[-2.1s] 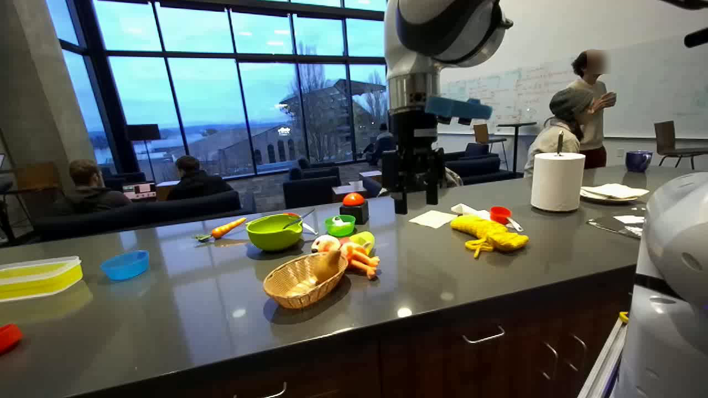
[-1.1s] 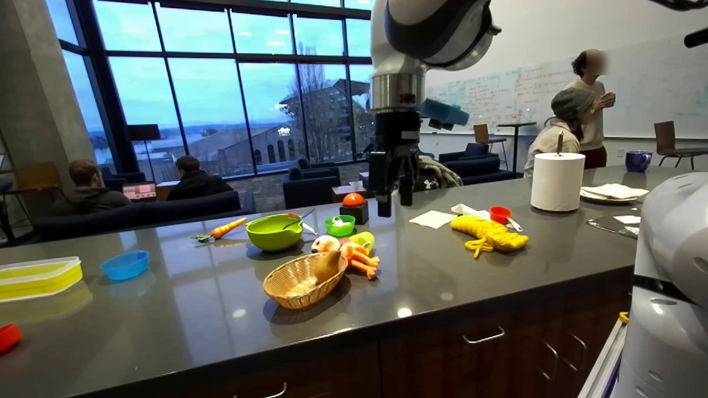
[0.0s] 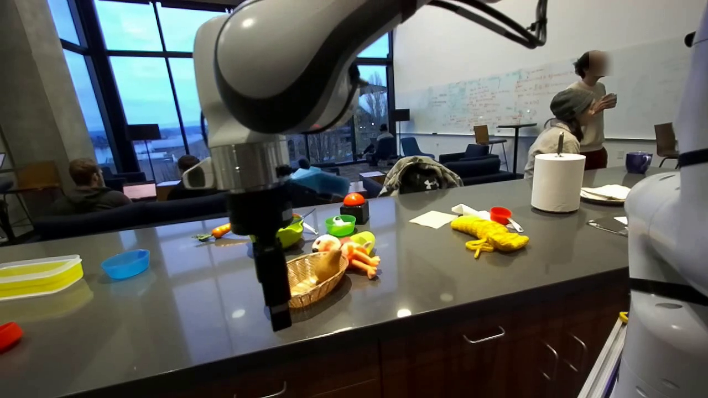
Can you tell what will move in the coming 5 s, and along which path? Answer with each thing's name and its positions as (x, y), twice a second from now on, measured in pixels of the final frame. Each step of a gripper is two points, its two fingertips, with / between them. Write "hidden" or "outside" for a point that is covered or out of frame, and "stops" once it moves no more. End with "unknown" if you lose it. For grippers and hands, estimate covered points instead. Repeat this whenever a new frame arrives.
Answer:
gripper: (276, 293)/(284, 323) (249, 318)/(263, 347) (245, 330)/(259, 362) (225, 365)/outside (230, 378)/outside (231, 387)/outside (237, 378)/outside (237, 391)/outside (248, 392)/outside stops

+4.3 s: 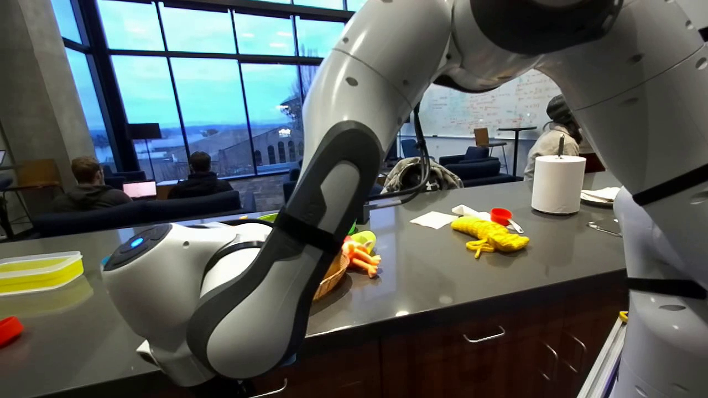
gripper: (250, 395)/outside (250, 393)/outside (247, 376)/outside (244, 384)/outside (247, 378)/outside (244, 385)/outside (246, 390)/outside (249, 391)/outside (248, 397)/outside stops

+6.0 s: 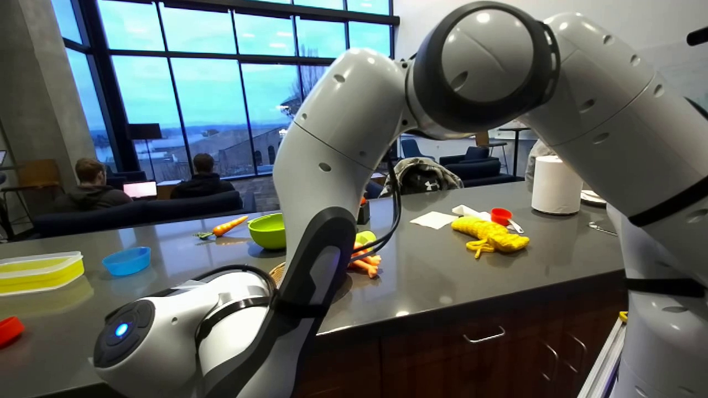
gripper: (245, 391)/outside (248, 392)/outside (248, 391)/outside outside outside (253, 388)/outside (259, 385)/outside (264, 391)/outside (264, 392)/outside (264, 395)/(264, 395) outside

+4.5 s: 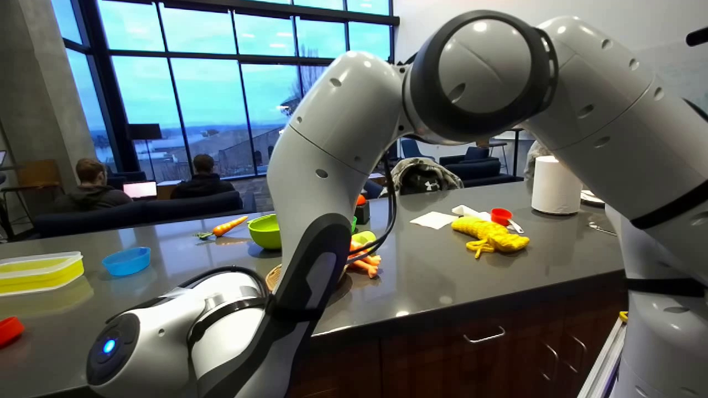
gripper: (264, 395)/(264, 395) outside outside outside (236, 394)/outside (248, 384)/outside (245, 388)/outside (241, 391)/outside (242, 389)/outside (247, 395)/outside (247, 395)/outside

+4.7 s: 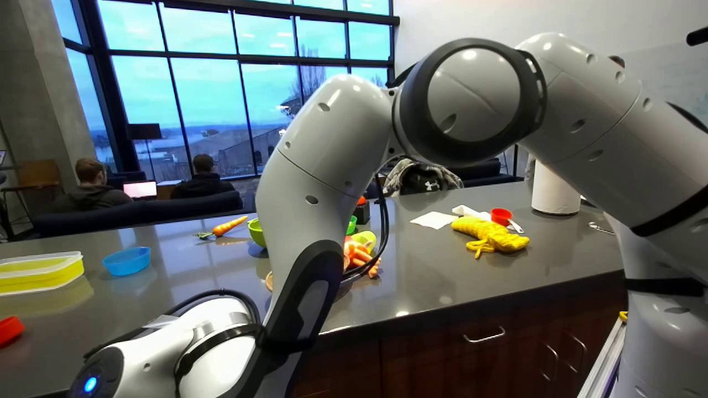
gripper: (247, 395)/outside (248, 394)/outside (253, 392)/outside (255, 389)/outside (255, 385)/outside (252, 387)/outside (249, 391)/outside (248, 393)/outside outside (250, 394)/outside (256, 382)/outside

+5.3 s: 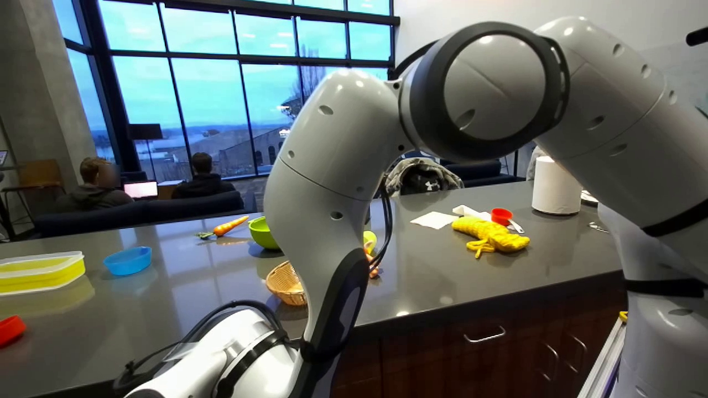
gripper: (259, 383)/outside (263, 391)/outside (263, 392)/outside (263, 394)/outside (262, 396)/outside (262, 397)/outside outside outside outside outside outside

